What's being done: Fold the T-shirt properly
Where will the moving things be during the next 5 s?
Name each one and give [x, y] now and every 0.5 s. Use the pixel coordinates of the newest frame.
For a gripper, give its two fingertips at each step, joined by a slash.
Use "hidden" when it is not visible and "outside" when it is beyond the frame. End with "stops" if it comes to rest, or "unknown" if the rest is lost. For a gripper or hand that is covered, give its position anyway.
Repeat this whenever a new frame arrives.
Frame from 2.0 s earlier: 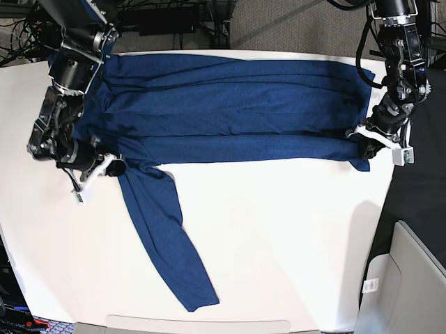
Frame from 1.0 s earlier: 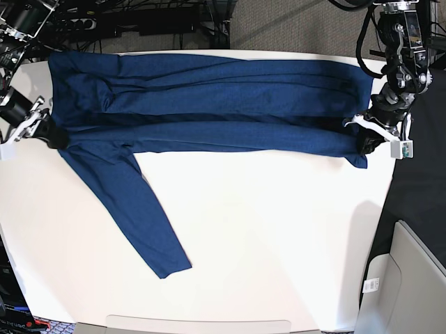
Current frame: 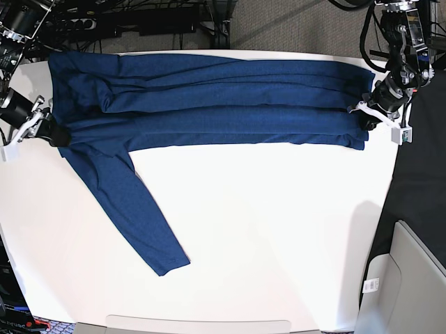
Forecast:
dark blue long-sleeved T-shirt: [197, 113] [197, 113] [197, 113] [197, 113] [197, 113] [197, 113] [197, 113] [199, 111] [202, 108] [205, 106] [206, 105]
robot's left gripper: [363, 126]/[362, 126] [365, 120]/[359, 122] [383, 134]/[373, 137] [384, 138]/[375, 141] [384, 138]/[375, 141] [384, 138]/[375, 141] [384, 138]/[375, 141] [384, 137]/[375, 140] [379, 135]/[369, 138] [374, 134]/[365, 137] [371, 132]/[362, 135]
robot's right gripper: [70, 139]/[69, 139] [74, 132]/[74, 132] [67, 152]/[58, 152] [112, 225]/[99, 223] [118, 226]/[101, 227] [111, 202]/[95, 200] [127, 193]/[126, 193] [171, 170]/[170, 171] [212, 108]/[211, 109] [207, 86]/[197, 95] [172, 161]/[157, 170]

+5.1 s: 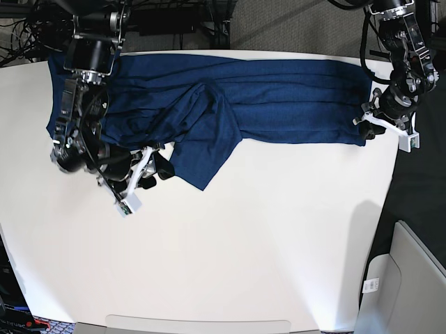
dark blue long-sleeved T-shirt: [206, 105] [206, 105] [206, 103] [206, 102] [206, 102] [206, 102] [205, 102] [205, 102] [204, 101] [202, 101] [191, 102]
robot's left gripper: [372, 132]/[362, 136] [371, 133]/[362, 137] [371, 133]/[362, 137] [372, 133]/[363, 137] [384, 128]/[374, 132] [384, 114]/[370, 119] [376, 102]/[361, 107] [359, 103]/[347, 108] [350, 104]/[342, 110] [346, 109]/[345, 109] [328, 118]/[326, 118]
robot's right gripper: [171, 169]/[155, 177] [190, 157]/[175, 166] [229, 135]/[228, 136] [316, 98]/[315, 100] [319, 95]/[314, 106] [221, 129]/[213, 139] [167, 126]/[158, 134] [165, 124]/[157, 133] [165, 124]/[157, 133] [144, 126]/[135, 133] [115, 120]/[106, 125]

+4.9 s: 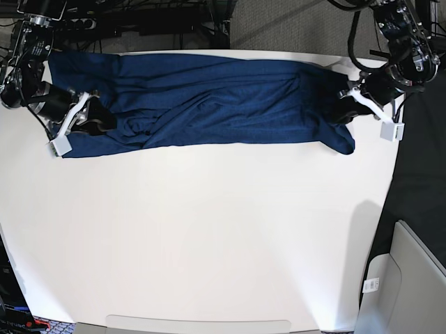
dark blue long-sleeved T-shirt: [197, 102] [170, 103] [153, 103] [151, 102] [151, 102] [151, 102] [151, 102] [160, 106] [179, 113] [179, 113] [182, 113]
robot's left gripper: [337, 118]/[335, 118] [257, 114]/[255, 113] [191, 114]/[189, 113] [168, 113]/[162, 106] [254, 132]/[244, 125] [270, 94]/[256, 88] [253, 93]/[240, 89] [252, 111]/[250, 110] [284, 134]/[282, 133] [280, 127]/[278, 127] [279, 123]/[277, 123]
robot's right gripper: [117, 120]/[108, 125] [113, 120]/[104, 125] [109, 122]/[99, 127] [106, 130]/[96, 135] [106, 128]/[96, 133] [105, 126]/[96, 131] [84, 125]/[73, 129] [57, 113]/[47, 116] [63, 105]/[51, 107] [106, 95]/[90, 98] [130, 93]/[116, 95]

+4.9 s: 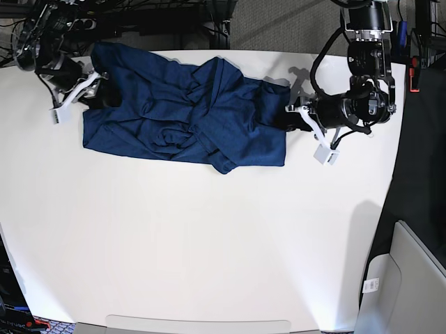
dark blue long-sleeved T-shirt: [180, 113] [190, 113] [187, 111] [190, 113] [226, 118] [236, 119] [240, 120] stops
robot's left gripper: [279, 123]/[277, 123] [277, 123]/[275, 122] [277, 123]/[275, 123] [276, 114]/[274, 113] [275, 110]/[273, 110] [274, 108]/[272, 108] [272, 106]/[270, 106] [304, 113]/[299, 115] [304, 108]/[298, 108] [269, 96]/[264, 95] [241, 80]/[236, 78]
robot's right gripper: [124, 94]/[110, 96] [146, 102]/[135, 102] [146, 100]/[144, 101] [121, 118]/[120, 118] [213, 133]/[212, 134] [250, 133]/[249, 134] [274, 115]/[272, 117] [248, 141]/[239, 149] [239, 163]/[228, 171] [270, 164]/[264, 170] [262, 154]/[256, 160]

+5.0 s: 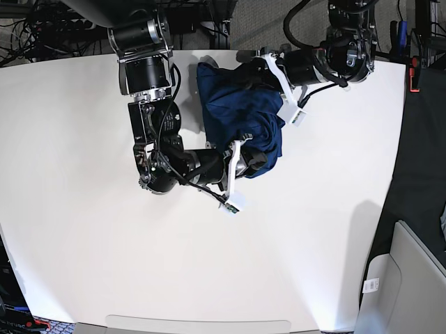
dark blue long-sleeved T-shirt: [242, 120] [242, 120] [242, 120] [242, 120] [242, 120] [243, 121] [247, 122] [255, 124] stops
robot's left gripper: [241, 80]/[236, 78] [255, 96]/[250, 95] [245, 106]/[240, 104] [265, 118]/[257, 120] [238, 93]/[229, 93] [251, 99]/[247, 98] [275, 90]/[274, 90] [319, 118]/[318, 118] [286, 94]/[285, 94] [287, 99]/[286, 99] [278, 92]/[277, 91]
robot's right gripper: [262, 154]/[256, 160] [262, 174]/[259, 177] [241, 191]/[238, 194] [163, 196]/[160, 197] [179, 193]/[176, 195] [176, 193]/[172, 194] [176, 193]/[173, 195] [187, 193]/[184, 194] [210, 185]/[203, 189] stops

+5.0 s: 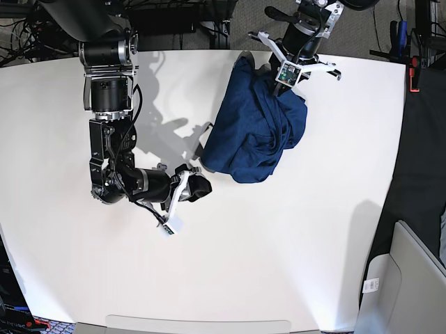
robot's left gripper: [278, 92]/[277, 91] [278, 80]/[276, 79] [279, 72]/[272, 68] [272, 71]/[266, 67] [276, 71]/[258, 63] [274, 81]/[256, 73] [273, 81]/[263, 76] [300, 122]/[299, 122] [320, 138]/[319, 137] [315, 129]/[310, 128] [318, 125]/[300, 122]
robot's right gripper: [209, 183]/[202, 188] [210, 180]/[203, 184] [210, 177]/[203, 181] [210, 177]/[202, 181] [211, 179]/[203, 183] [211, 179]/[203, 183] [211, 179]/[203, 183] [211, 179]/[203, 183] [248, 180]/[242, 190] [237, 173]/[232, 192] [245, 170]/[245, 189]

